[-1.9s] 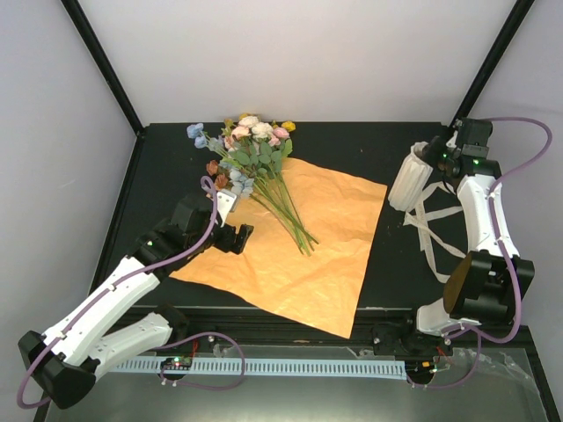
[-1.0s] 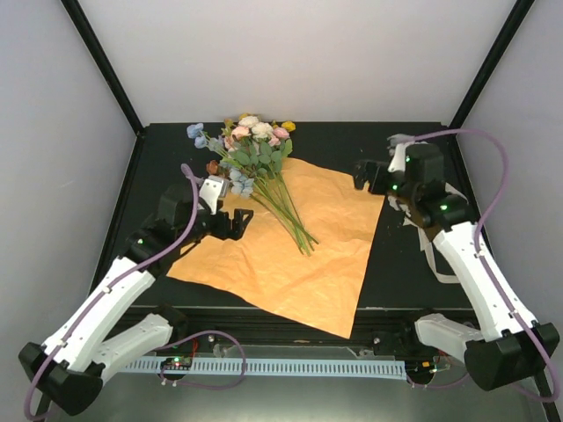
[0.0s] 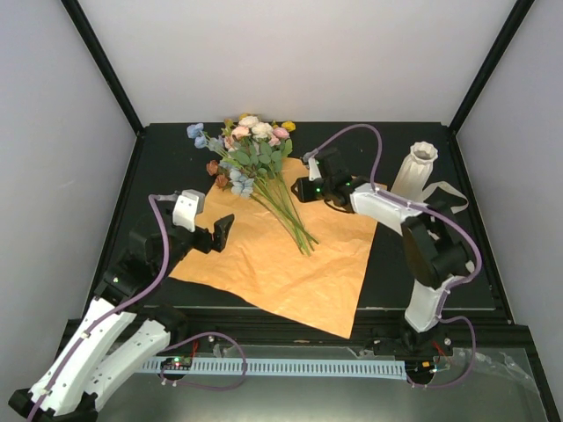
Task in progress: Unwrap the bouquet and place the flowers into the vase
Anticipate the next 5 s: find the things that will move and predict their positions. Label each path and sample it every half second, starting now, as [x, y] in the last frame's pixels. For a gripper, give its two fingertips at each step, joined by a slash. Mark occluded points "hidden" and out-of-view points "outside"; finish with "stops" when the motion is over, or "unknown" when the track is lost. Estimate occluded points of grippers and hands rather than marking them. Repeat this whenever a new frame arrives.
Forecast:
pink rose stem: [283, 171] [283, 171] [283, 171] [283, 171] [296, 159] [308, 145] [289, 148] [284, 144] [278, 140] [278, 137] [288, 145]
robot's left gripper: [200, 204]/[233, 216] [200, 204]/[232, 216] [200, 204]/[233, 217] [200, 204]/[233, 217] [200, 204]/[233, 217] [204, 205]/[236, 218] [253, 224]/[267, 235] [276, 233]/[279, 241] [282, 237]/[283, 238] [276, 248]/[276, 249] [276, 258]/[276, 259]
robot's right gripper: [293, 189]/[301, 187] [285, 191]/[292, 190] [288, 196]/[292, 195] [289, 198]/[290, 198] [302, 187]/[302, 187] [311, 178]/[311, 178] [288, 190]/[288, 190] [269, 194]/[269, 194] [270, 195]/[271, 194] [272, 200]/[278, 195] [277, 205]/[279, 203]

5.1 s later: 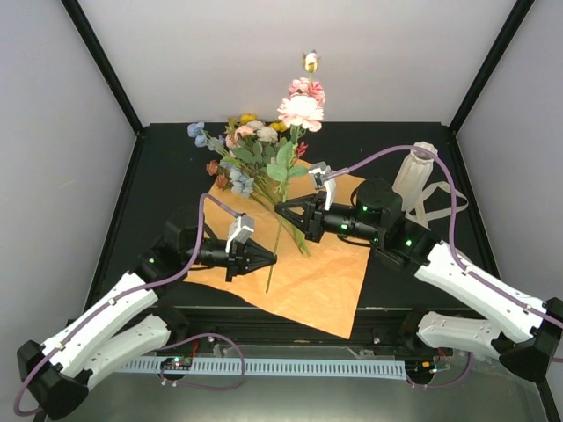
pink rose stem: [292, 148] [341, 135] [409, 85] [469, 59] [460, 64] [451, 86] [451, 103] [451, 125] [452, 146] stops
robot's left gripper: [275, 259]/[276, 259] [260, 230]/[271, 260] [238, 218]/[259, 246] [238, 219]/[260, 246] [237, 219]/[259, 246] [235, 219]/[258, 245] [235, 219]/[258, 244] [233, 218]/[258, 242] [225, 217]/[253, 236] [232, 220]/[260, 229] [224, 193]/[253, 200]
robot's right gripper: [277, 206]/[278, 206] [314, 184]/[315, 184] [384, 134]/[384, 134] [445, 101]/[446, 101] [443, 95]/[444, 95] [424, 131]/[425, 131] [424, 142]/[438, 146] [409, 144]/[447, 155] [397, 166]/[432, 178] [385, 193]/[404, 198] [350, 218]/[362, 218]

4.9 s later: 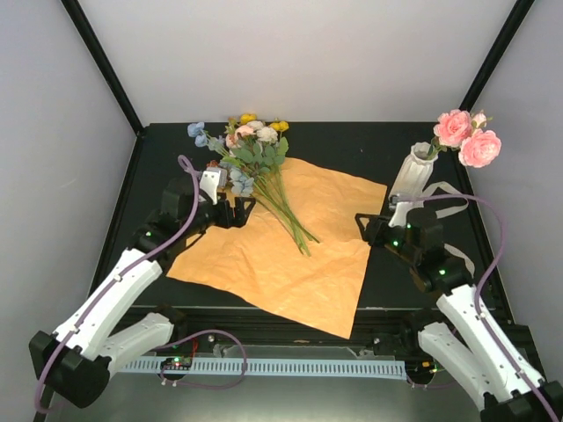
peach rose stem: [265, 169] [265, 169] [265, 169] [265, 169] [265, 169] [265, 169] [267, 166] [274, 155] [278, 133] [253, 129] [248, 123]
robot's left gripper: [225, 196]/[254, 201] [210, 199]/[240, 213] [209, 205]/[239, 220] [209, 205]/[239, 222] [210, 206]/[238, 223] [209, 206]/[238, 223] [210, 206]/[238, 223] [209, 206]/[238, 223] [211, 207]/[240, 223] [235, 215]/[253, 230] [258, 218]/[262, 228]
robot's right gripper: [356, 216]/[369, 217] [319, 213]/[328, 211] [293, 196]/[300, 193] [277, 192]/[283, 190] [274, 190]/[280, 188] [276, 192]/[278, 191] [282, 191]/[282, 191] [288, 182]/[288, 182] [291, 171]/[291, 171] [271, 184]/[271, 184] [254, 187]/[254, 187]

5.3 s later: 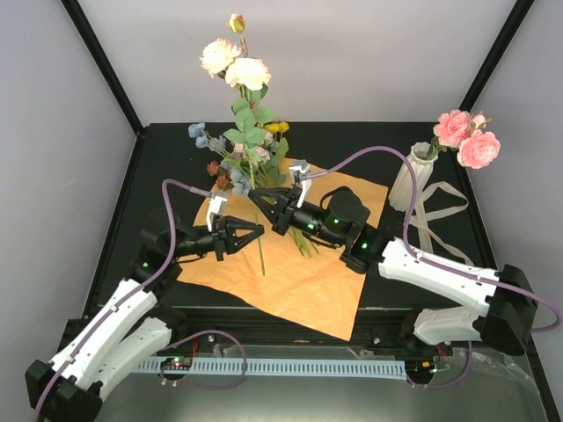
pink rose stem: [453, 147] [453, 147] [453, 147] [453, 147] [453, 147] [453, 147] [456, 142] [470, 121] [467, 132] [458, 141] [452, 145]
peach rose stem: [245, 118] [258, 123] [274, 133] [294, 133] [345, 105] [398, 70] [456, 53] [478, 44] [484, 48] [483, 50] [463, 61]
robot's left gripper: [262, 227]/[262, 227] [258, 238]/[258, 239] [263, 253]/[263, 253] [264, 243]/[266, 260] [250, 225]/[266, 251] [243, 223]/[261, 249] stops
robot's right gripper: [250, 193]/[251, 193] [256, 211]/[263, 199] [259, 214]/[266, 204] [271, 207]/[271, 206] [325, 167]/[326, 167] [387, 131]/[387, 131] [452, 108]/[453, 108] [468, 87]/[469, 88] [461, 98]/[462, 98] [453, 96]/[454, 96] [443, 100]/[444, 100]

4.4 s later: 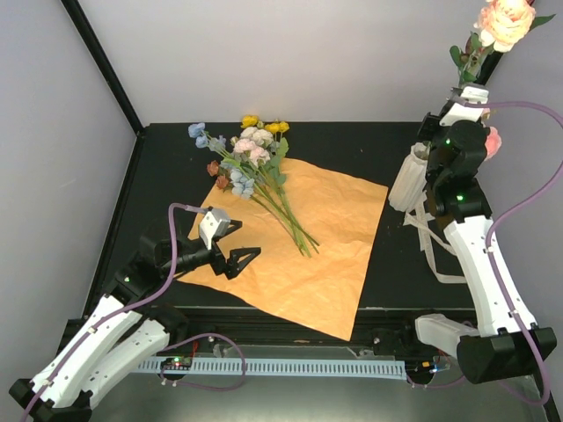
peach rose stem: [486, 49] [465, 56] [447, 90] [446, 101] stops
robot's left gripper: [242, 224]/[260, 250] [243, 224]/[261, 250] [243, 224]/[261, 250] [243, 224]/[261, 250] [240, 224]/[261, 247] [235, 223]/[259, 242] [225, 215]/[252, 234] [216, 213]/[244, 233] stops
robot's right gripper: [454, 97]/[455, 97] [444, 98]/[445, 98] [435, 110]/[441, 111] [429, 113]/[444, 117] [407, 113]/[435, 117] [370, 127]/[391, 126] [311, 162]/[327, 157] [282, 194]/[293, 190] [277, 190]/[286, 186] [274, 191]/[282, 188] [273, 197]/[280, 193]

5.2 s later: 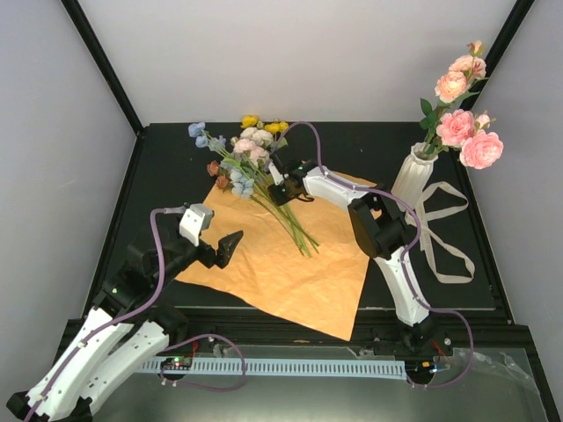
pale blush-white rose stem: [268, 179] [271, 179] [276, 163] [281, 143] [270, 140] [264, 142] [267, 153] [266, 164] [279, 174] [278, 170] [320, 147]
robot's left gripper: [214, 213]/[242, 233] [214, 213]/[243, 233] [214, 214]/[243, 233] [218, 215]/[245, 235] [248, 222]/[263, 237] [265, 225]/[269, 234] [268, 239]/[268, 240] [266, 252]/[266, 253] [265, 255]/[265, 256] [265, 255]/[265, 257] [257, 234]/[264, 266]
robot's right gripper: [274, 198]/[281, 195] [279, 196]/[280, 195] [282, 184]/[283, 183] [286, 169]/[287, 168] [268, 176]/[269, 176] [258, 190]/[259, 189] [263, 201]/[269, 194] [266, 211]/[274, 197] [261, 222]/[269, 204] [265, 211]/[266, 211] [301, 183]/[301, 183]

